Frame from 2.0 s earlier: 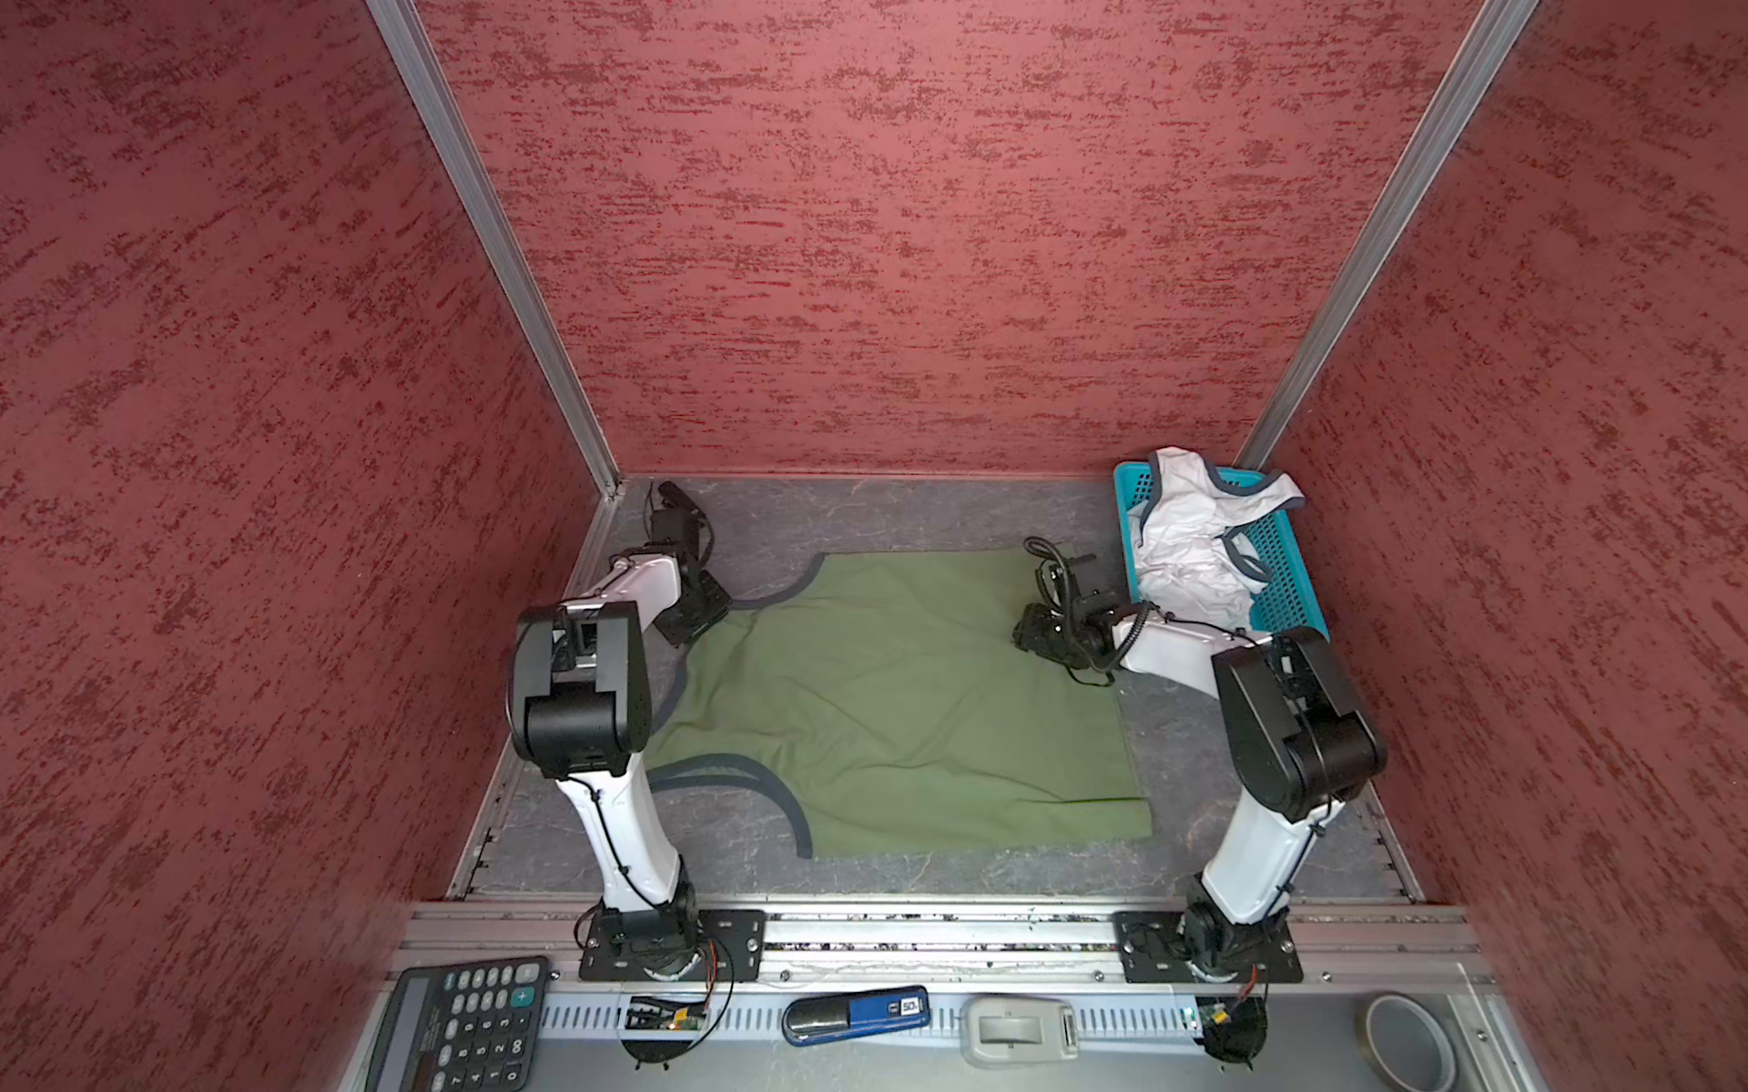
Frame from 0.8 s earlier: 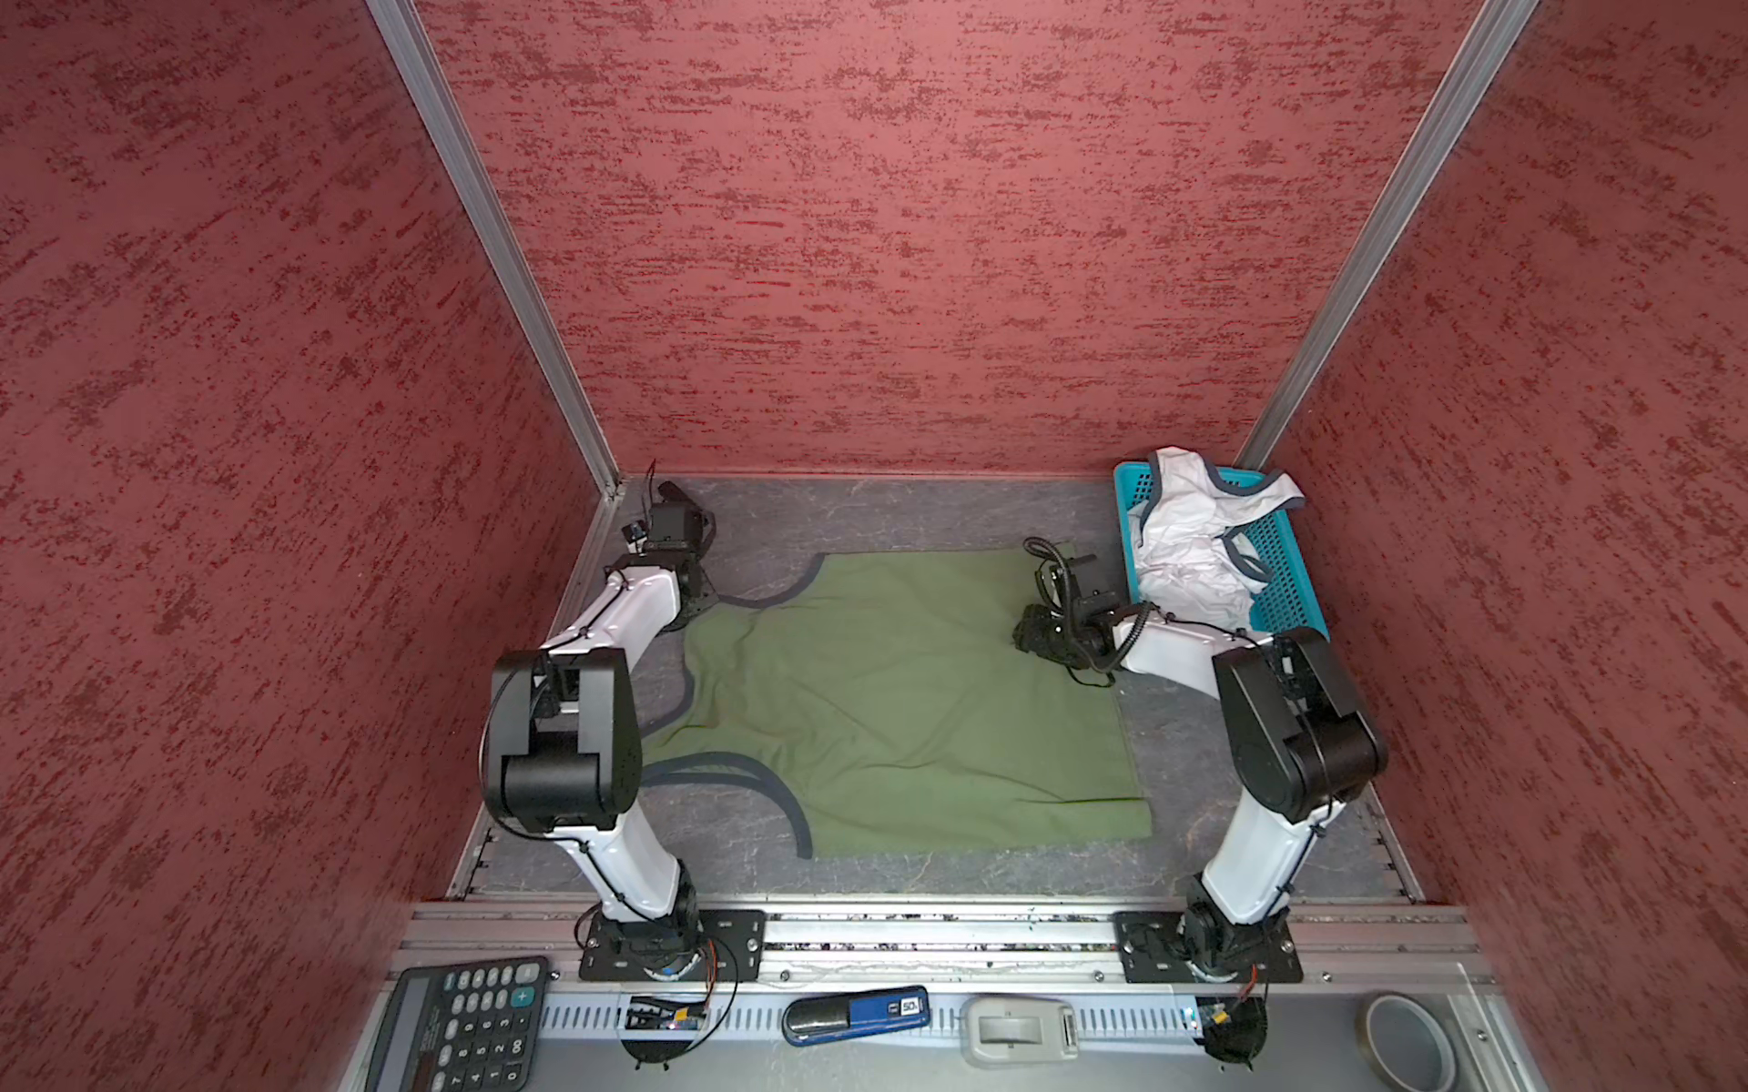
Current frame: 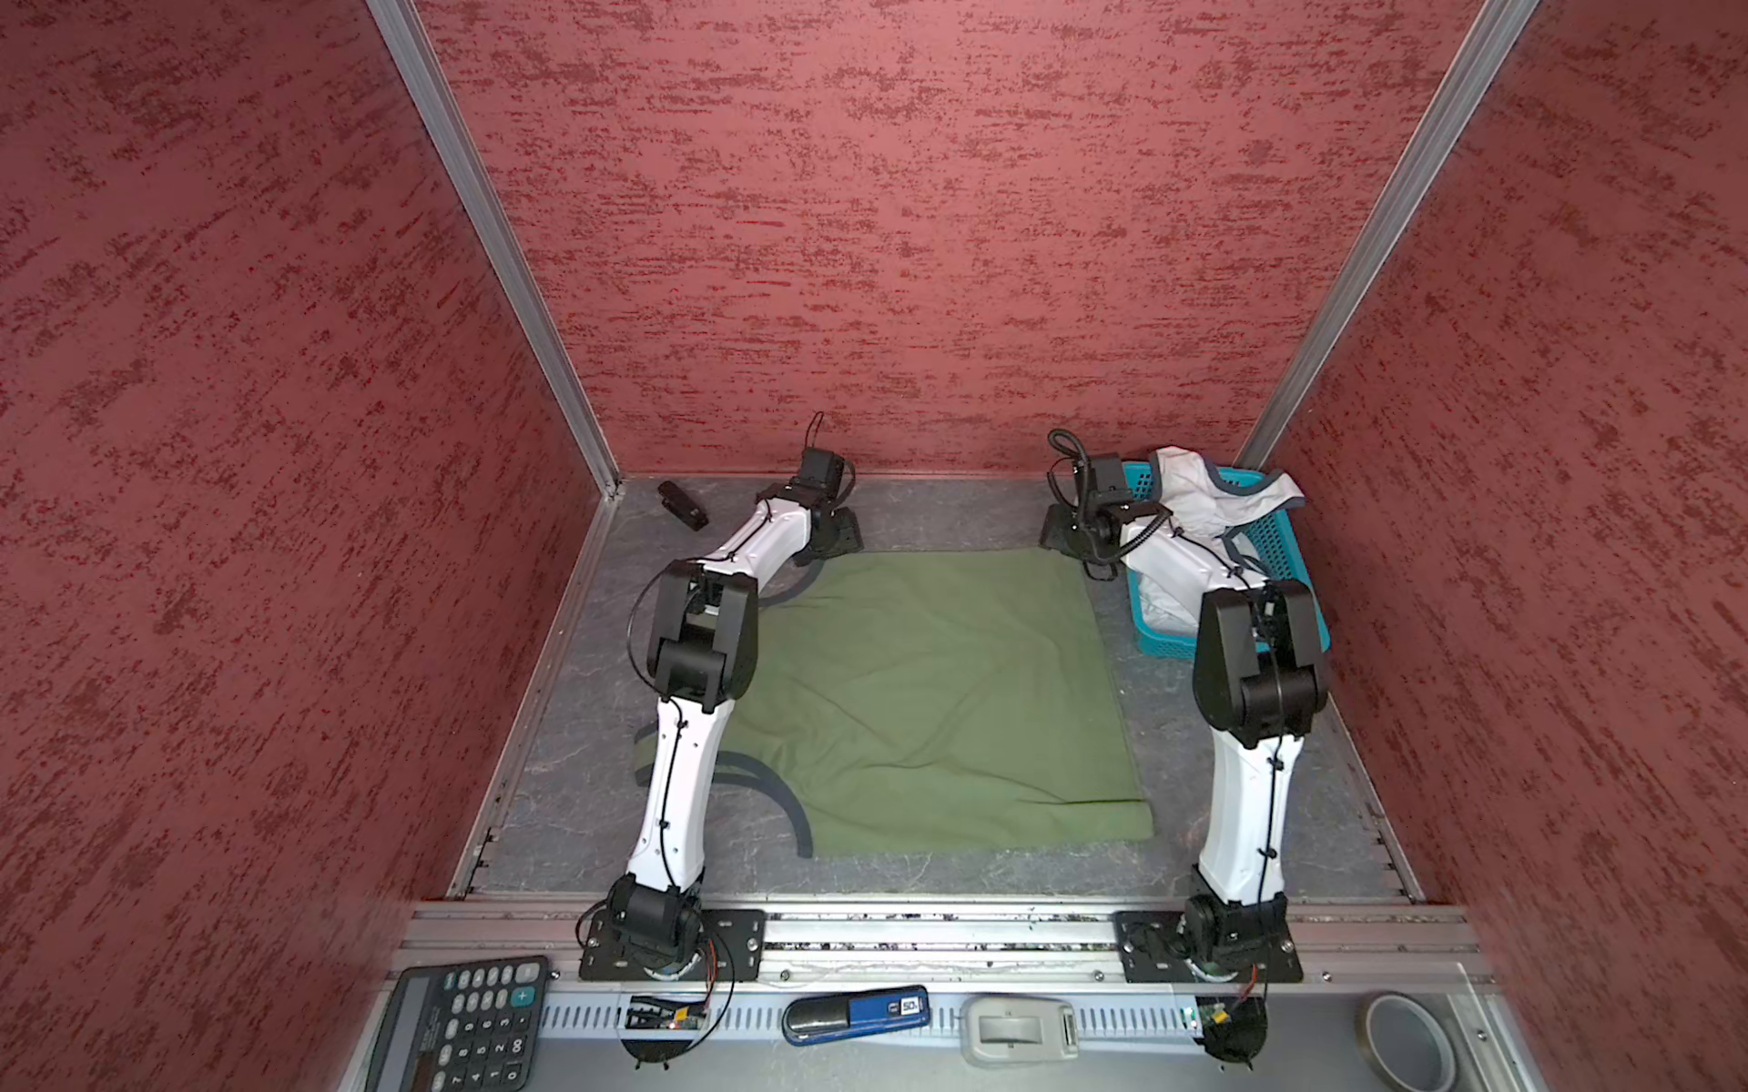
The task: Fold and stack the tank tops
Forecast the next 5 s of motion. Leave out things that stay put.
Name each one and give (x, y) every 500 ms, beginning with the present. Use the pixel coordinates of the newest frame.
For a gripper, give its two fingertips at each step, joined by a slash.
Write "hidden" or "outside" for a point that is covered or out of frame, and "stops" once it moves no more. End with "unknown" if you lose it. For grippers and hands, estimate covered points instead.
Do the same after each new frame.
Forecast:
robot's left gripper: (816, 551)/(852, 541) (827, 557)/(833, 555) (808, 560)/(810, 559) (817, 543)/(819, 542) (819, 550)/(822, 549) (826, 550)/(829, 550) (826, 606)/(829, 605) (810, 673)/(834, 669) (823, 637)/(854, 631) (761, 628)/(794, 611) (706, 600)/(738, 588)
robot's right gripper: (1047, 532)/(1080, 542) (1052, 535)/(1088, 546) (1041, 529)/(1070, 538) (1046, 535)/(1051, 537) (1083, 527)/(1083, 527) (1090, 551)/(1091, 552) (1100, 598)/(1101, 598) (1101, 627)/(1115, 635) (1060, 617)/(1080, 626) (1044, 649)/(1067, 658) (1044, 648)/(1067, 658)

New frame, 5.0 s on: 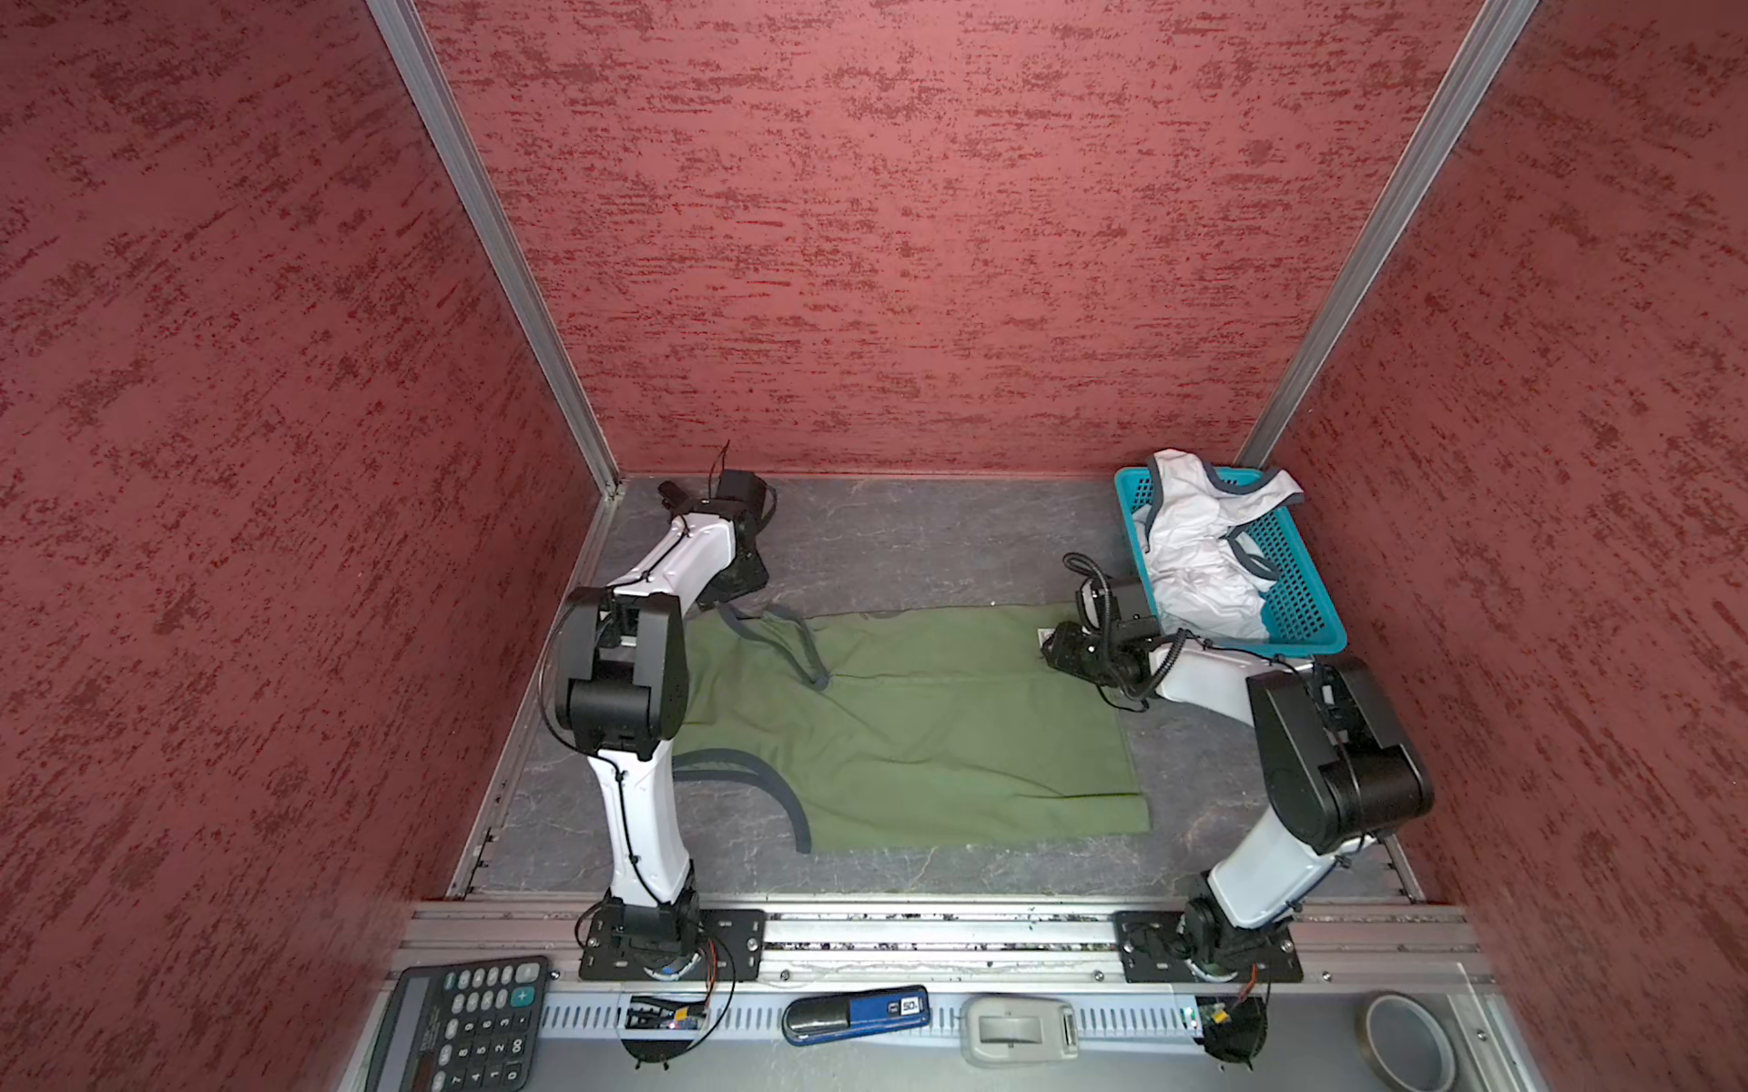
robot's left gripper: (706, 600)/(738, 587) (692, 636)/(709, 630) (678, 638)/(702, 626) (702, 613)/(729, 607) (709, 622)/(720, 621) (683, 601)/(684, 601) (672, 617)/(678, 611) (658, 680)/(671, 661) (652, 639)/(676, 614) (658, 645)/(660, 642) (655, 621)/(656, 619)

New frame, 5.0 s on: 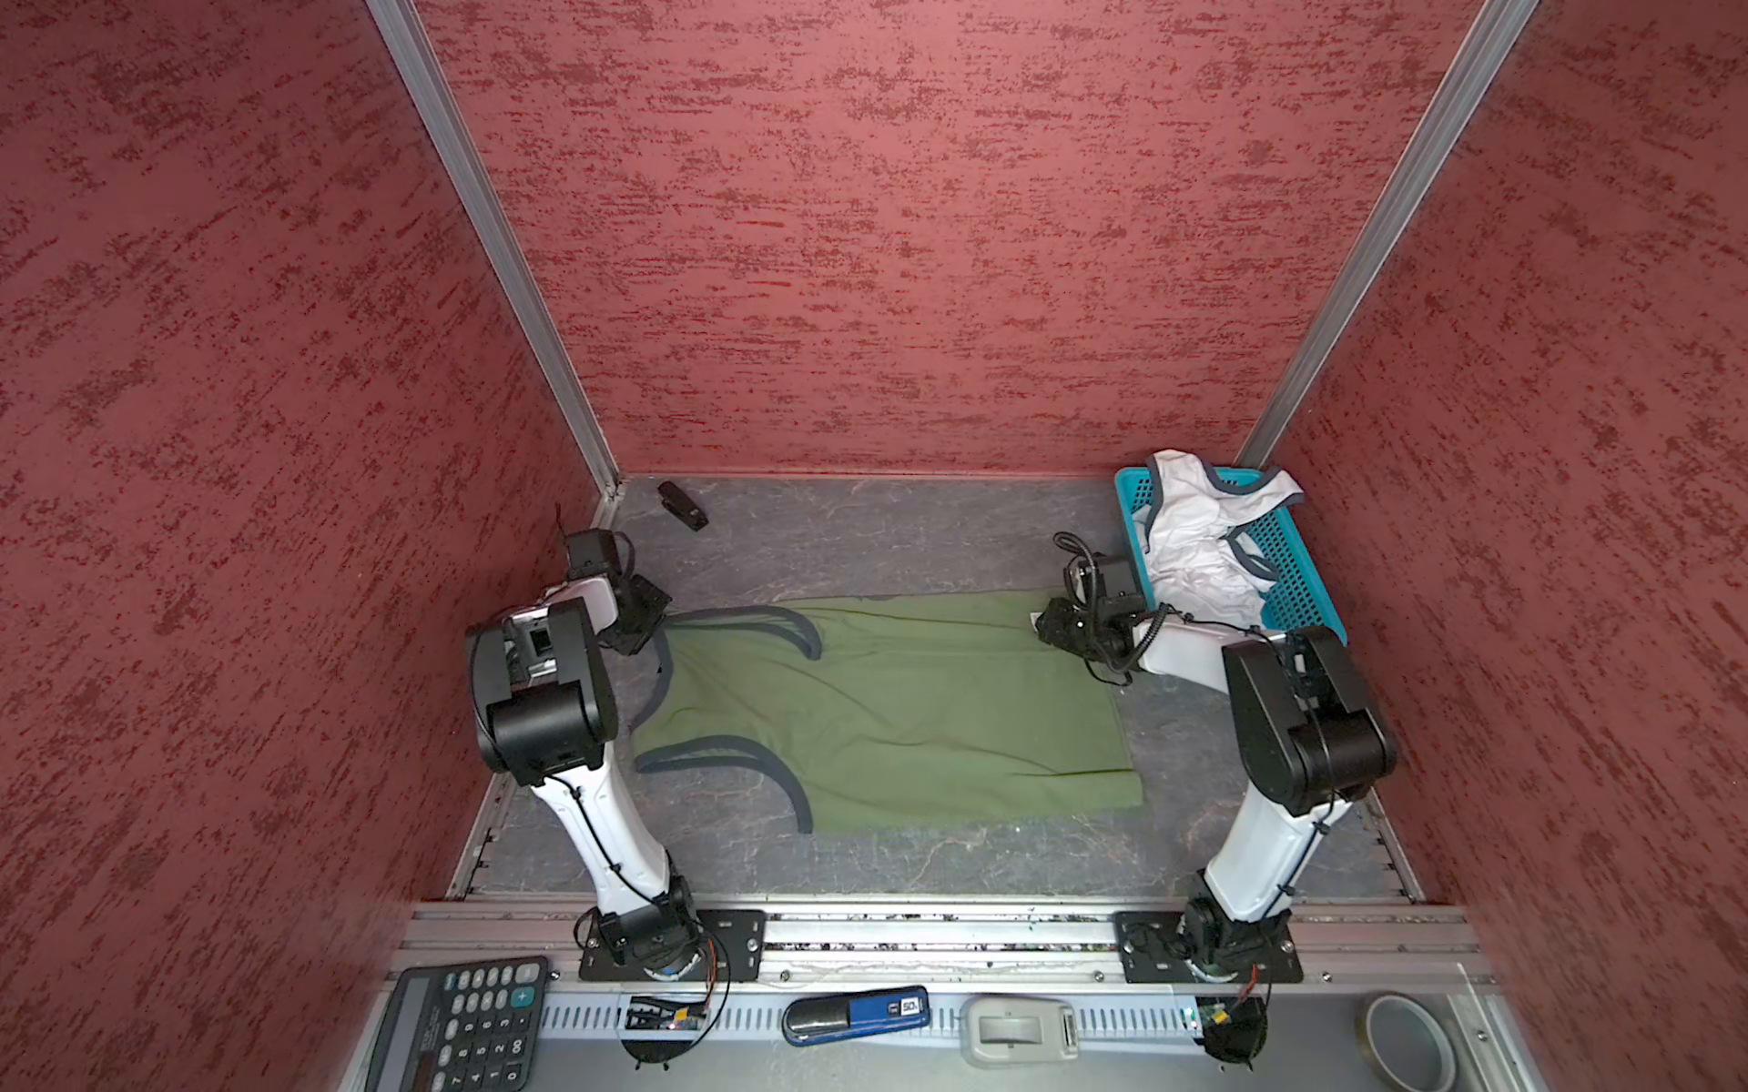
green tank top: (899, 707) (894, 692) (890, 680) (890, 680) (890, 680) (890, 680) (890, 680) (890, 671) (890, 656) (889, 644) (888, 639)
robot's left gripper: (655, 621)/(656, 619) (658, 582)/(659, 581) (637, 586)/(662, 552) (748, 638)/(785, 610) (785, 755)/(824, 735) (786, 783)/(816, 765) (800, 785)/(812, 777) (811, 766)/(814, 764) (814, 708)/(816, 706) (808, 653)/(809, 652) (808, 636)/(820, 628)
robot's right gripper: (1039, 623)/(1064, 634) (1035, 599)/(1060, 610) (1040, 588)/(1085, 606) (1047, 666)/(1092, 685) (1080, 720)/(1123, 746) (1105, 760)/(1136, 790) (1114, 774)/(1129, 788) (1120, 773)/(1121, 774) (1113, 717)/(1113, 717) (1101, 642)/(1102, 643) (1090, 636)/(1097, 640)

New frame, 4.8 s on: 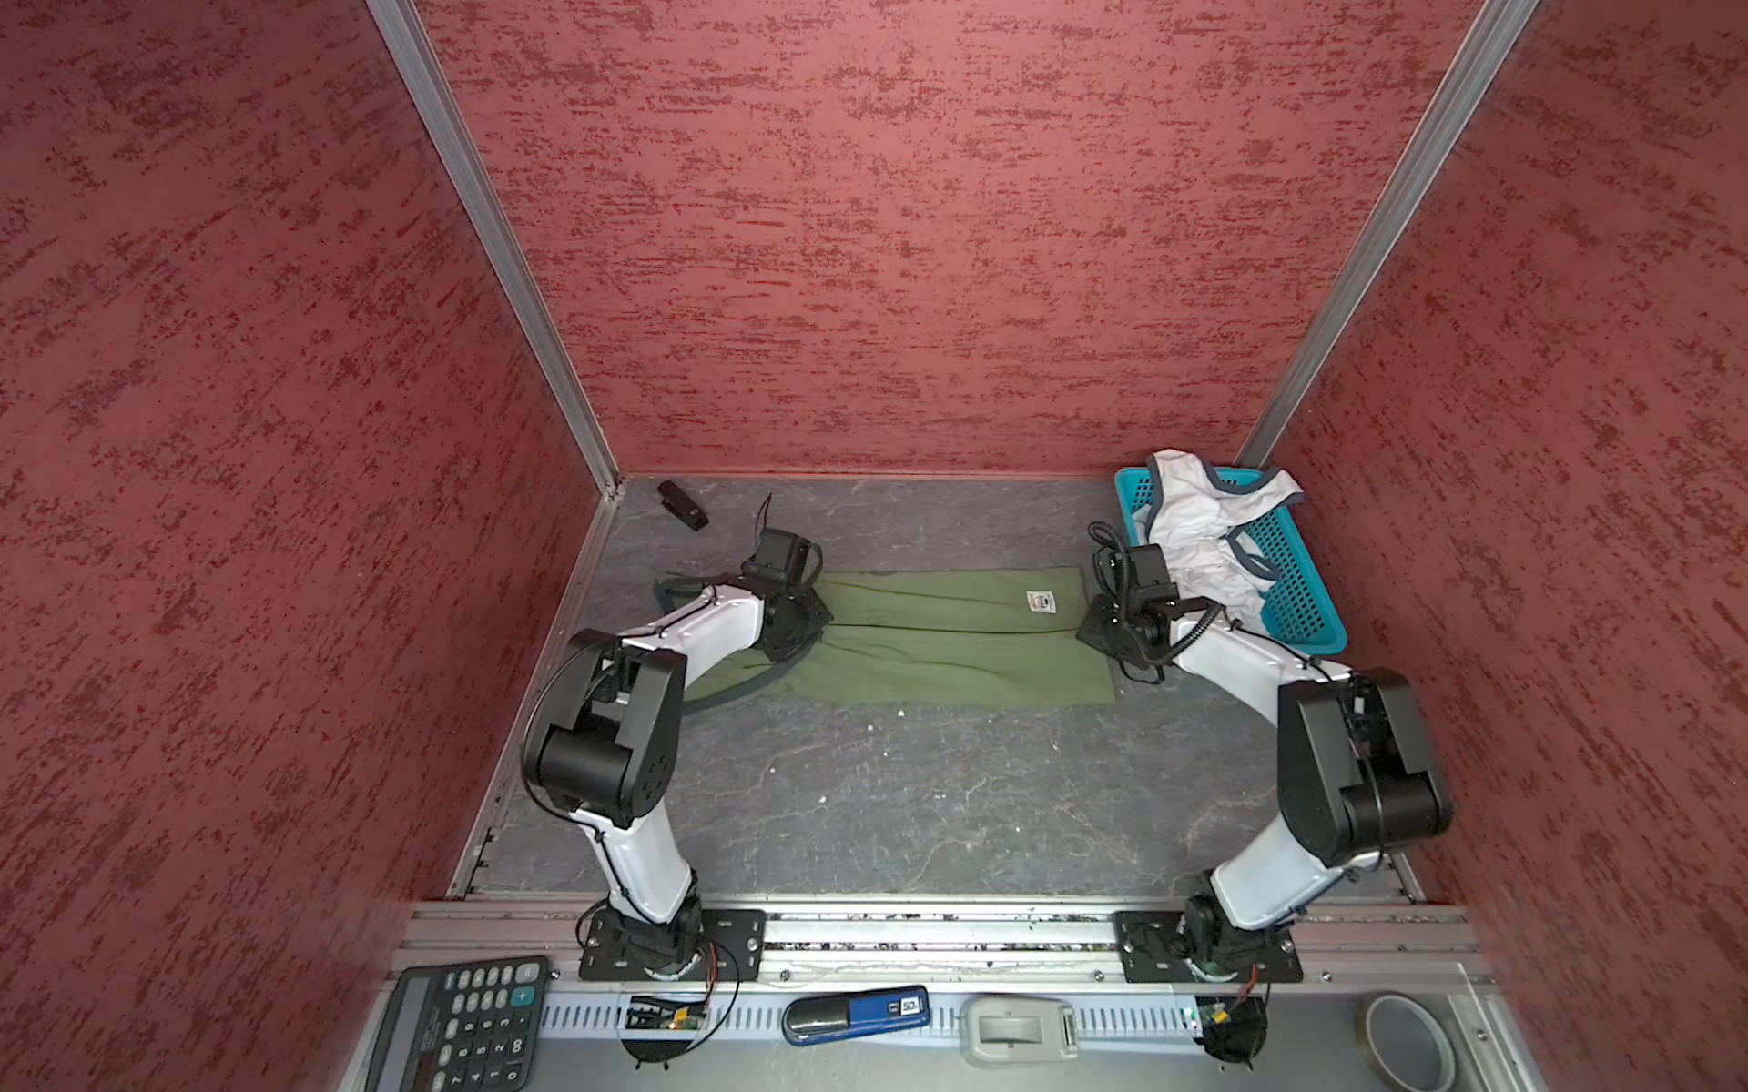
robot's left gripper: (812, 632)/(813, 631) (785, 634)/(817, 615) (838, 653)/(871, 640) (837, 662)/(878, 646) (677, 731)/(711, 690) (659, 739)/(681, 696) (671, 696)/(675, 688) (660, 681)/(663, 674) (637, 699)/(654, 657) (660, 684)/(699, 627) (817, 668)/(859, 644)
robot's right gripper: (1097, 634)/(1098, 635) (1087, 615)/(1112, 626) (1030, 630)/(1056, 638) (1049, 640)/(1076, 651) (1054, 641)/(1081, 651) (1053, 640)/(1081, 650) (1052, 639)/(1082, 650) (1052, 639)/(1082, 650) (1053, 640)/(1084, 651) (1052, 605)/(1096, 620) (996, 592)/(1039, 600)

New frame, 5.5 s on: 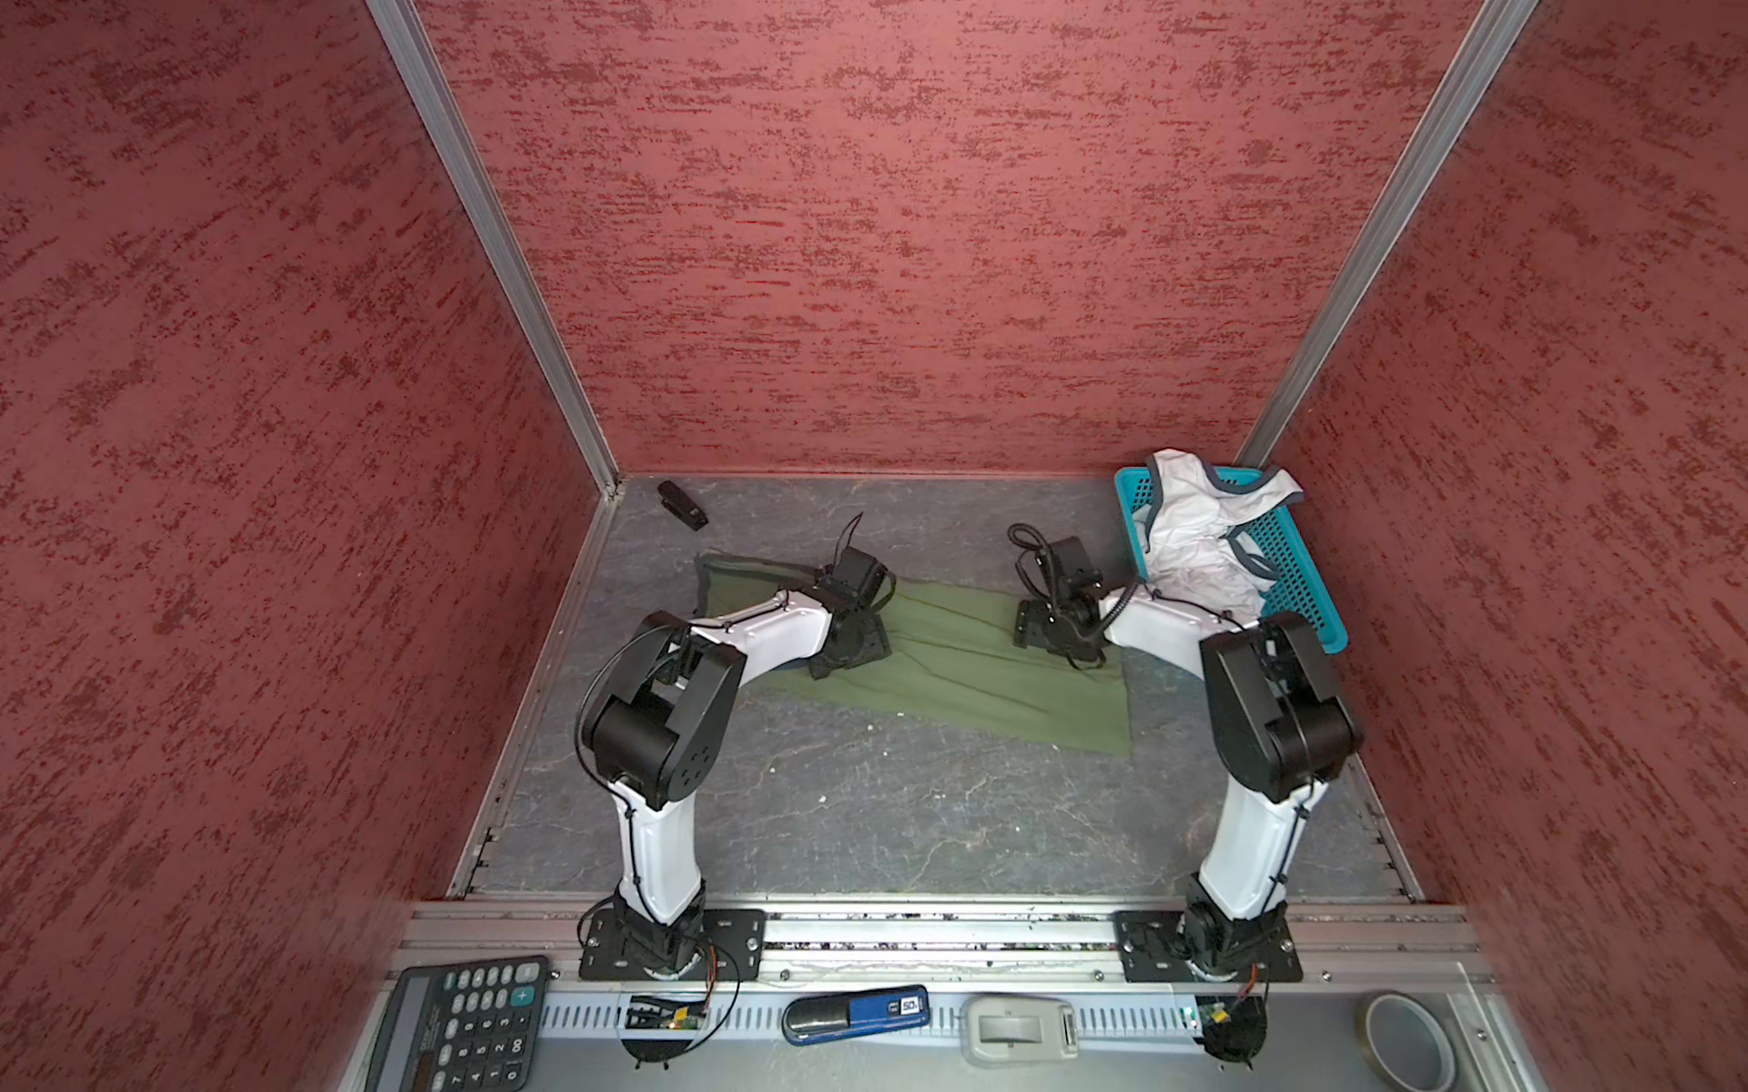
green tank top: (915, 650) (983, 672) (975, 682) (975, 682) (931, 682) (931, 682) (931, 682) (931, 682) (931, 682) (934, 656) (936, 611)
robot's left gripper: (835, 663)/(877, 650) (899, 610)/(941, 609) (880, 610)/(927, 603) (903, 637)/(948, 629) (901, 601)/(943, 598) (851, 669)/(903, 657) (810, 846)/(857, 827) (832, 870)/(863, 855) (854, 862)/(870, 855) (858, 842)/(863, 840) (888, 640)/(889, 640)
robot's right gripper: (1020, 636)/(1065, 646) (1047, 733)/(1090, 753) (1038, 724)/(1087, 740) (1017, 743)/(1065, 752) (944, 791)/(992, 796) (1013, 790)/(1063, 798) (1034, 855)/(1071, 872) (1009, 860)/(1032, 873) (1016, 866)/(1022, 870) (1018, 856)/(1019, 856) (1009, 632)/(1010, 632)

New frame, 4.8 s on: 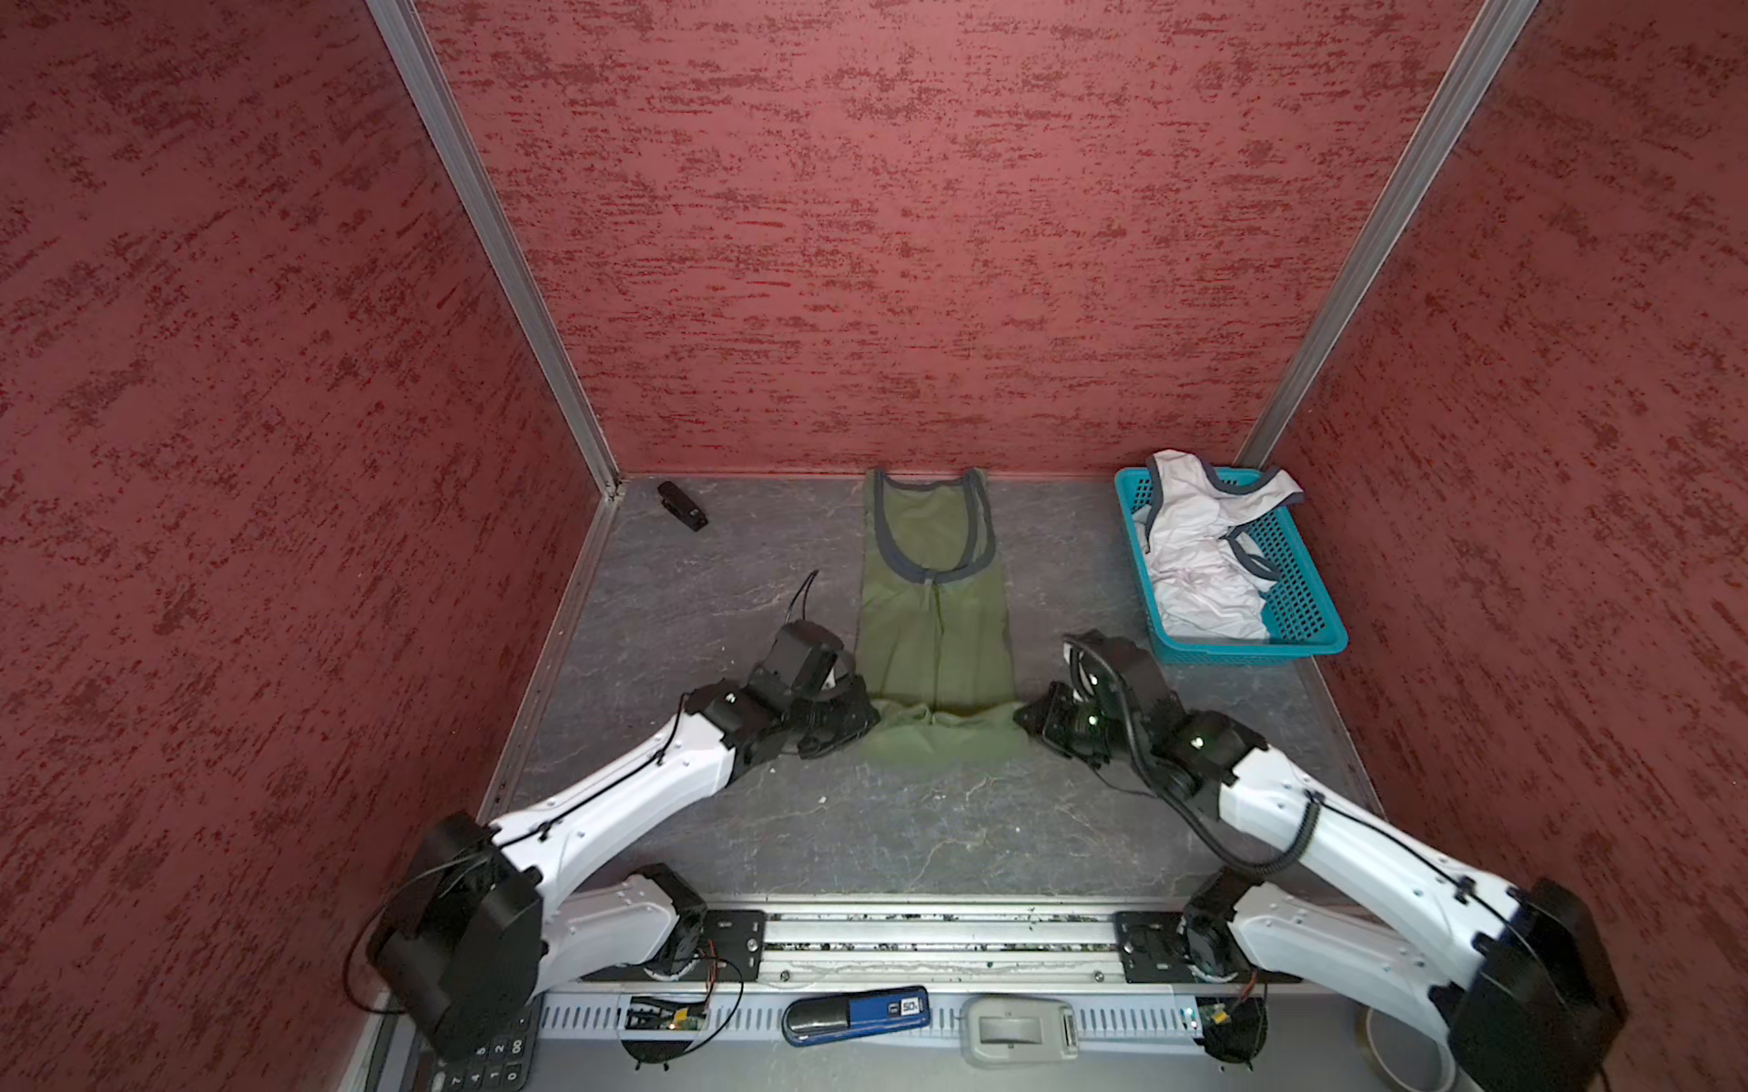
green tank top: (937, 622) (934, 587) (934, 584) (934, 584) (934, 584) (934, 584) (934, 584) (934, 584) (934, 584) (936, 596) (939, 624)
robot's left gripper: (876, 719)/(877, 718) (881, 579)/(883, 578) (892, 580)/(895, 578) (858, 575)/(894, 557) (910, 591)/(932, 586) (910, 546)/(932, 540) (841, 575)/(886, 567) (832, 709)/(869, 692) (863, 690)/(882, 679) (870, 688)/(877, 684) (881, 715)/(882, 714)
robot's right gripper: (1015, 718)/(1015, 718) (1006, 584)/(1006, 584) (1000, 578)/(1000, 578) (999, 563)/(1028, 572) (958, 587)/(980, 590) (964, 544)/(983, 548) (1014, 584)/(1047, 588) (1018, 694)/(1041, 707) (1000, 681)/(1013, 690) (1003, 687)/(1005, 689) (1009, 721)/(1010, 721)

